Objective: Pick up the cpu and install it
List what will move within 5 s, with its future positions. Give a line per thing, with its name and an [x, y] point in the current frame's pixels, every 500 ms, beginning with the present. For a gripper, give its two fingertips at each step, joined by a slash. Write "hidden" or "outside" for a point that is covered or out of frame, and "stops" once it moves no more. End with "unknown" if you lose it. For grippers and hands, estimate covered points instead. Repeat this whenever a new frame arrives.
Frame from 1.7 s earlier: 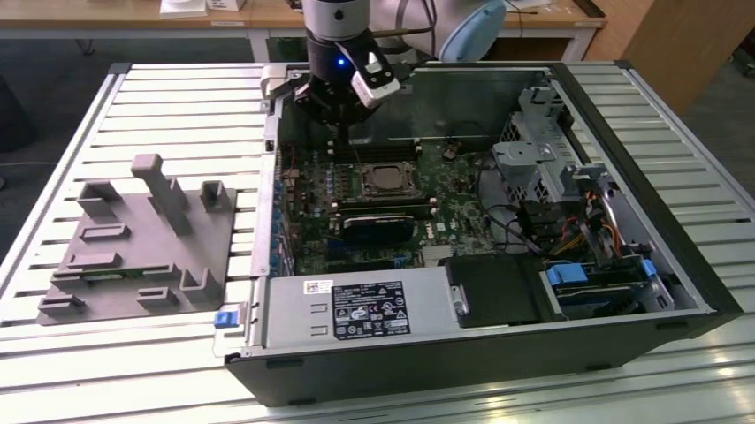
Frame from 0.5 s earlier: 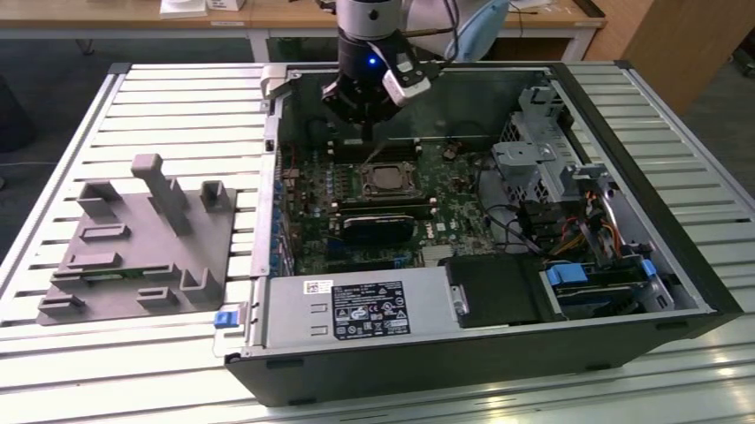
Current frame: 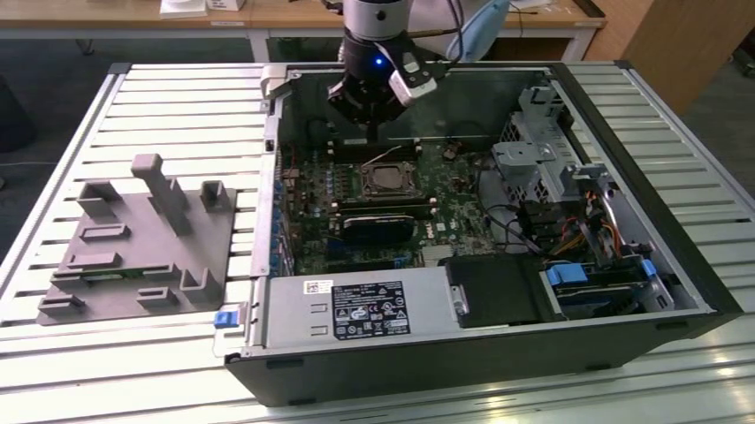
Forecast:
gripper: [372, 145]/[371, 145] [371, 144]/[371, 144] [372, 146]/[372, 146] [374, 149]/[373, 149] [376, 152]/[376, 152] [380, 154]/[379, 154] [382, 154]/[381, 154] [384, 155]/[384, 155] [390, 156]/[390, 156] stops

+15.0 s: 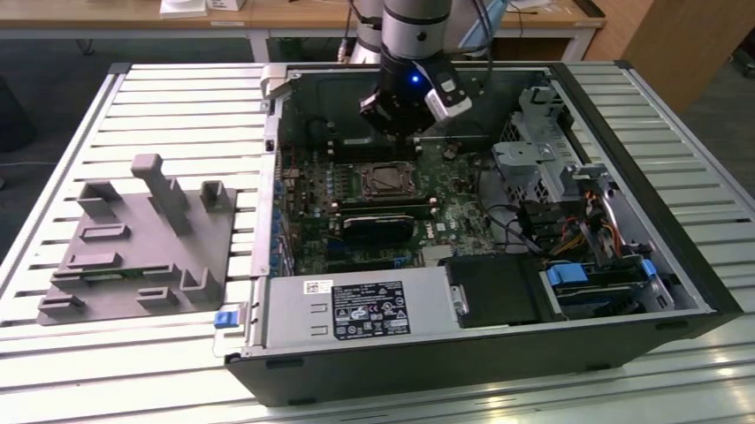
gripper: [398, 155]/[398, 155] [399, 155]/[398, 155] [400, 162]/[400, 162] [401, 167]/[401, 167] [402, 171]/[401, 171] [403, 175]/[402, 175] [403, 180]/[403, 180] [404, 185]/[403, 185] [400, 187]/[399, 187] [395, 188]/[395, 188] [390, 189]/[390, 189]

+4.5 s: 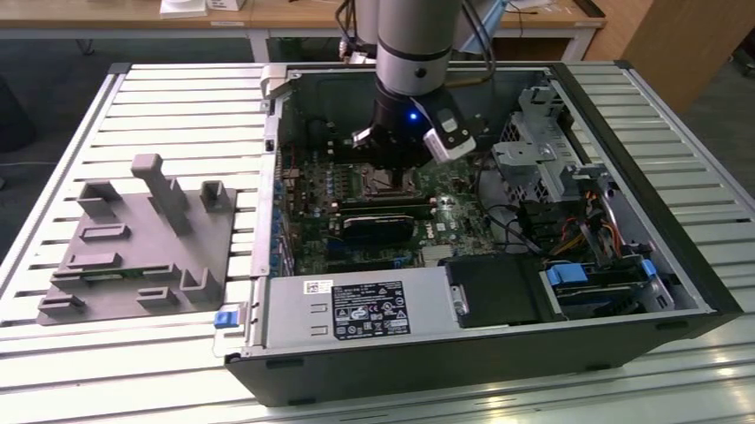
gripper: [395, 188]/[395, 188] [390, 189]/[390, 189] [387, 191]/[386, 191] [384, 194]/[384, 194] [384, 198]/[383, 198] [383, 200]/[383, 200] [381, 203]/[381, 203] [376, 203]/[376, 203] stops

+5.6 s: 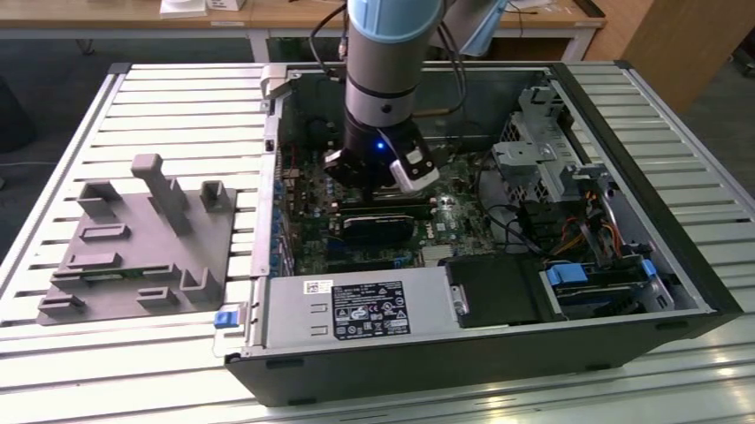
gripper: [367, 204]/[366, 204] [366, 204]/[365, 204] [365, 203]/[365, 203] [364, 202]/[364, 202] [364, 201]/[364, 201] [364, 201]/[363, 201] [362, 200]/[362, 200] [362, 199]/[361, 199] [362, 197]/[361, 197] [362, 192]/[361, 192] [362, 186]/[361, 186]

